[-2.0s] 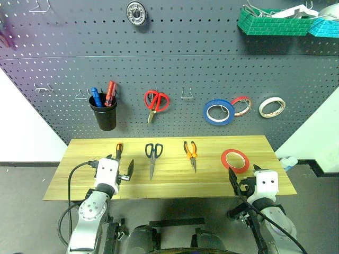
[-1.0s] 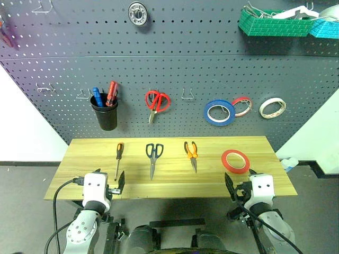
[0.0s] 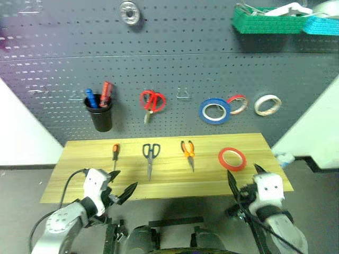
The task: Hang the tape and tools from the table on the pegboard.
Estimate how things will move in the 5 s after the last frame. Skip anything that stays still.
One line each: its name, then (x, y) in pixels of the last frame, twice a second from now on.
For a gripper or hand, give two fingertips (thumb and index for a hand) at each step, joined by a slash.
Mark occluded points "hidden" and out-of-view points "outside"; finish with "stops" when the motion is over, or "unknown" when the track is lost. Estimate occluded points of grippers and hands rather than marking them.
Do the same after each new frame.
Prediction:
red tape roll: (232, 159) (229, 157) (230, 155) (230, 153) (231, 151) (231, 150) (231, 150) (228, 150) (226, 150) (223, 150) (228, 153)
orange-handled pliers: (189, 155) (186, 154) (187, 152) (187, 150) (188, 148) stops
blue-handled scissors: (150, 159) (147, 159) (148, 158) (147, 156) (147, 153) stops
left gripper: (120, 171)/(138, 183) (113, 178)/(127, 194) (113, 179)/(126, 197) (114, 178)/(128, 196) (115, 178)/(129, 196) (113, 179)/(128, 197) (112, 179)/(127, 197) (111, 177)/(126, 196) (111, 175)/(126, 194) (113, 168)/(127, 187) (114, 161)/(129, 180)
right gripper: (228, 170)/(254, 164) (223, 155)/(245, 149) (220, 153)/(239, 146) (218, 155)/(234, 147) (217, 159)/(230, 149) (218, 160)/(230, 150) (219, 160)/(229, 152) (218, 159)/(226, 152) (217, 158)/(222, 153) (215, 156)/(219, 153) (219, 156)/(225, 155)

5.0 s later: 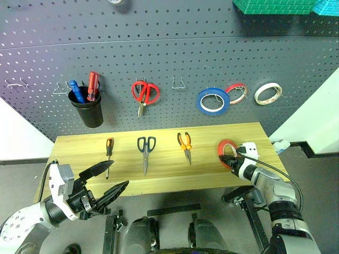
red tape roll: (228, 153) (242, 143) (253, 124) (250, 106) (242, 105) (237, 106) (234, 107) (236, 106) (241, 104) (246, 102) (248, 98)
left gripper: (114, 161)/(129, 180) (114, 160)/(127, 180) (113, 159)/(126, 178) (114, 159)/(126, 178) (113, 163)/(125, 183) (111, 165)/(124, 184) (112, 160)/(125, 179) (108, 159)/(123, 177) (105, 162)/(122, 180) (92, 165)/(111, 182) (91, 166)/(110, 183)
right gripper: (219, 156)/(225, 155) (230, 144)/(236, 144) (238, 128)/(245, 128) (235, 111)/(243, 111) (230, 112)/(245, 111) (227, 115)/(248, 114) (217, 125)/(233, 121) (191, 133)/(209, 126) (182, 143)/(198, 136) (179, 143)/(194, 137) (180, 142)/(194, 137)

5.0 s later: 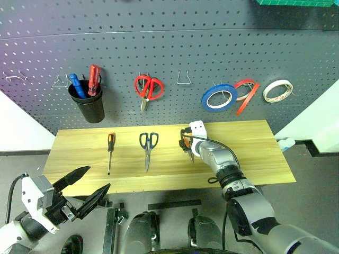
red tape roll: (248, 98) (248, 98) (249, 97) (250, 97) (250, 97) (251, 97) (253, 99) (254, 99) (246, 102) (236, 104) (237, 104)
orange-handled pliers: (189, 144) (189, 144) (189, 143) (189, 143) (189, 142) (189, 144) (196, 155) (199, 144) (195, 132) (192, 106) (188, 80)
left gripper: (91, 166)/(110, 183) (91, 168)/(111, 185) (89, 171)/(109, 189) (88, 173)/(108, 191) (88, 174)/(107, 192) (89, 171)/(107, 189) (90, 163)/(109, 180) (94, 157)/(111, 174) (94, 152)/(111, 168) (94, 145)/(112, 160) (97, 145)/(115, 160)
right gripper: (180, 142)/(194, 137) (181, 143)/(195, 139) (181, 144)/(194, 140) (181, 145)/(193, 141) (185, 144)/(191, 142) (185, 145)/(192, 143) (191, 157)/(199, 155) (193, 146)/(203, 144) (190, 135)/(201, 131) (186, 111)/(198, 106) (180, 86)/(193, 84)
human hand: outside outside outside outside outside (333, 94)/(326, 94) (336, 101)/(333, 96) outside outside outside outside

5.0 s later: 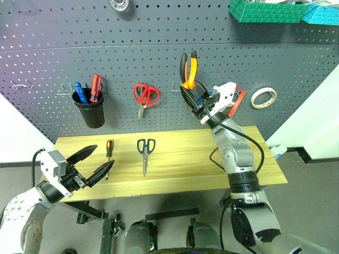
red tape roll: (237, 104) (237, 104) (236, 105) (237, 105) (243, 103) (246, 100) (248, 96) (248, 96) (248, 96) (248, 97) (239, 103)
orange-handled pliers: (188, 80) (176, 59) (180, 58) (184, 53) (183, 53) (184, 61) (184, 68) (185, 71) (185, 71) (185, 72) (180, 80)
blue-handled scissors: (146, 155) (146, 155) (145, 155) (146, 155) (149, 152) (148, 150) (148, 147) (148, 147) (147, 147) (148, 148) (146, 153)
left gripper: (97, 145)/(115, 160) (97, 146)/(115, 161) (99, 152)/(116, 167) (97, 160)/(115, 175) (99, 157)/(118, 172) (96, 162)/(115, 178) (93, 167)/(111, 184) (93, 165)/(111, 182) (96, 159)/(114, 176) (101, 152)/(118, 168) (111, 139)/(126, 154)
right gripper: (180, 86)/(193, 84) (169, 65)/(182, 61) (172, 63)/(186, 59) (176, 57)/(191, 53) (176, 57)/(190, 55) (175, 65)/(192, 62) (174, 73)/(193, 69) (174, 68)/(200, 60) (177, 56)/(204, 47) (183, 52)/(210, 41) (196, 95)/(218, 79)

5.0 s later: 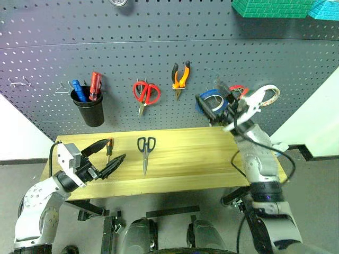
red tape roll: (239, 103) (236, 105) (234, 107) (234, 108) (235, 108) (236, 109) (235, 109) (236, 109) (234, 108) (239, 105) (242, 101)
orange-handled pliers: (180, 80) (179, 84) (177, 86) (178, 88) (179, 88) (180, 88) (179, 88) (180, 89) (178, 88) (181, 83) (183, 78)
left gripper: (111, 139)/(126, 154) (117, 136)/(132, 151) (121, 137)/(138, 149) (129, 141)/(145, 152) (128, 144)/(144, 155) (128, 144)/(143, 156) (128, 143)/(144, 155) (125, 146)/(141, 154) (121, 149)/(138, 154) (129, 154)/(145, 158) (137, 153)/(152, 157)
right gripper: (196, 95)/(218, 79) (195, 158)/(206, 140) (219, 189)/(226, 168) (229, 187)/(230, 165) (219, 188)/(220, 166) (217, 183)/(221, 160) (219, 183)/(225, 160) (222, 183)/(225, 158) (223, 199)/(226, 171) (214, 191)/(218, 165) (219, 187)/(223, 162)

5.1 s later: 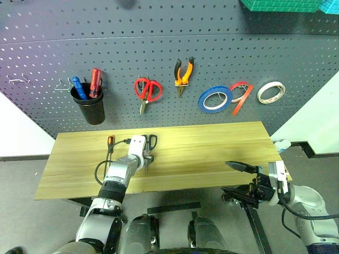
red tape roll: (243, 100) (245, 97) (246, 97) (247, 97) (247, 96) (247, 97) (245, 99) (241, 104) (237, 105) (232, 104) (229, 104)
orange-handled pliers: (183, 77) (184, 73) (184, 72) (184, 72) (184, 71) (184, 72) (184, 76) (183, 82) (180, 84) (175, 85) (173, 85)
blue-handled scissors: (148, 151) (147, 149) (145, 148) (145, 147) (145, 146) (143, 143) (138, 133) (135, 120) (139, 111) (144, 108) (142, 108)
left gripper: (138, 153)/(153, 156) (140, 151)/(154, 152) (141, 151)/(148, 151) (141, 150)/(146, 151) (141, 149)/(145, 151) (138, 144)/(143, 147) (132, 134)/(137, 137) (128, 123)/(133, 126) (133, 115)/(138, 117) (140, 111)/(145, 113) (139, 111)/(143, 113)
right gripper: (220, 187)/(225, 162) (208, 174)/(214, 150) (208, 175)/(215, 151) (209, 175)/(215, 151) (210, 176)/(217, 152) (213, 174)/(219, 150) (215, 170)/(219, 146) (217, 167)/(218, 143) (216, 161)/(219, 137) (214, 159)/(217, 134) (213, 155)/(217, 132)

